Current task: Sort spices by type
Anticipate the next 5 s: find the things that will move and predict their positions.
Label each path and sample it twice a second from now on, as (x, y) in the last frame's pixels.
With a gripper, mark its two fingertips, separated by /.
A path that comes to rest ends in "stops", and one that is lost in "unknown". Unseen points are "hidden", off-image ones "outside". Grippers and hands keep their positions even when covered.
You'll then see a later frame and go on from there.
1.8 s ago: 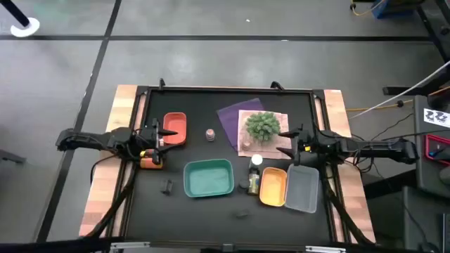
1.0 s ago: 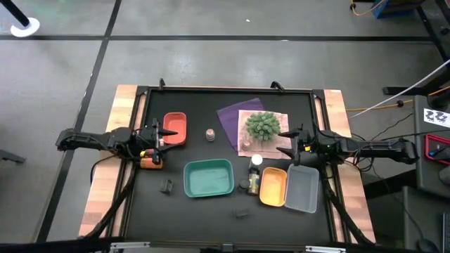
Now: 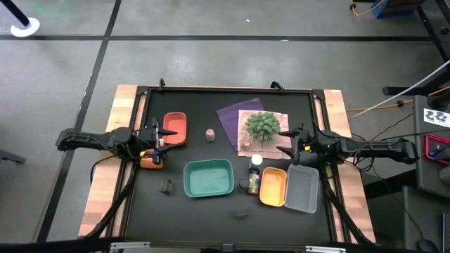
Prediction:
white-capped spice jar: (255, 162) (255, 162) (255, 162) (255, 162) (255, 162) (255, 162) (255, 162) (255, 162) (255, 162) (256, 160) (269, 164)
robot's right gripper: (276, 147)/(278, 134) (277, 154)/(277, 141) (280, 149)/(279, 137) (275, 148)/(273, 135) (263, 158)/(262, 145) (261, 162)/(258, 149) (261, 166)/(256, 151) (258, 169)/(253, 155) (256, 167)/(253, 157) (257, 163)/(255, 153) (267, 161)/(267, 151)

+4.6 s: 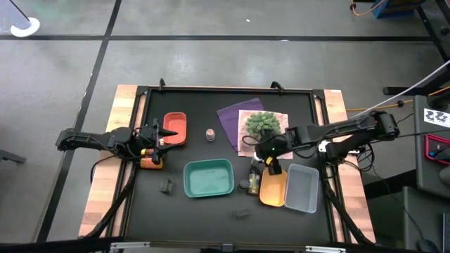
white-capped spice jar: (257, 159) (273, 165) (289, 171) (302, 176) stops
robot's right gripper: (258, 162)/(256, 152) (269, 163)/(270, 152) (285, 175)/(289, 165) (300, 180)/(306, 171) (298, 181)/(305, 173) (300, 182)/(306, 174) (301, 185)/(311, 174) (312, 194)/(323, 182) (313, 197)/(324, 184) (291, 178)/(301, 163) (278, 154)/(288, 139)

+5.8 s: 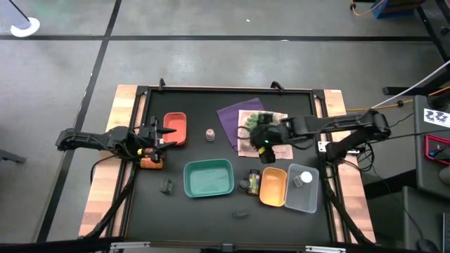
robot's right gripper: (254, 148)/(254, 131) (249, 150)/(245, 135) (247, 146)/(242, 131) (248, 151)/(242, 137) (247, 148)/(243, 140) (247, 144)/(244, 136) (244, 140)/(240, 132) (246, 142)/(242, 134) (256, 168)/(255, 159) (266, 182)/(268, 172) (271, 183)/(274, 174)

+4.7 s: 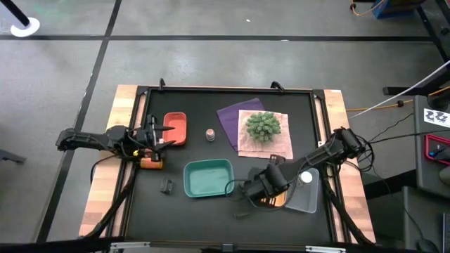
robot's right gripper: (269, 184)/(271, 175) (272, 183)/(274, 175) (269, 185)/(271, 177) (268, 185)/(271, 175) (271, 183)/(274, 173) (266, 170)/(268, 159) (238, 147)/(235, 136) (215, 128)/(213, 118) (209, 136)/(208, 126) stops

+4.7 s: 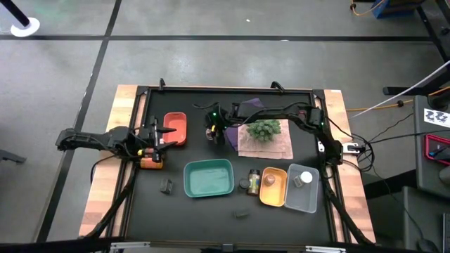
small pink spice shaker: (210, 135) (210, 135) (210, 135) (212, 134) (219, 136) (229, 139) hidden (270, 189) stops
robot's right gripper: (208, 134)/(208, 125) (209, 136)/(209, 126) (210, 137)/(210, 128) (209, 138)/(209, 131) (219, 137)/(220, 129) (238, 158)/(239, 149) (262, 183)/(267, 174) (268, 195)/(275, 188) stops

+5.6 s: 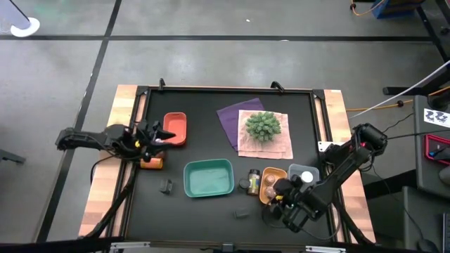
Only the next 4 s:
small dark spice jar: (167, 186) (167, 186) (167, 186) (167, 186) (167, 186) hidden hidden (177, 159) (175, 142)
robot's left gripper: (176, 136)/(173, 144) (179, 138)/(176, 145) (168, 162)/(174, 165) (157, 178)/(167, 181) (160, 185)/(169, 189) (162, 182)/(171, 186) (164, 183)/(169, 185) (170, 168)/(174, 170) (173, 135)/(177, 135)
robot's right gripper: (268, 198)/(275, 188) (268, 195)/(274, 183) (276, 183)/(279, 170) (280, 179)/(280, 166) (280, 179)/(280, 166) (280, 179)/(280, 166) (282, 178)/(281, 164) (288, 168)/(288, 154) (283, 170)/(284, 156)

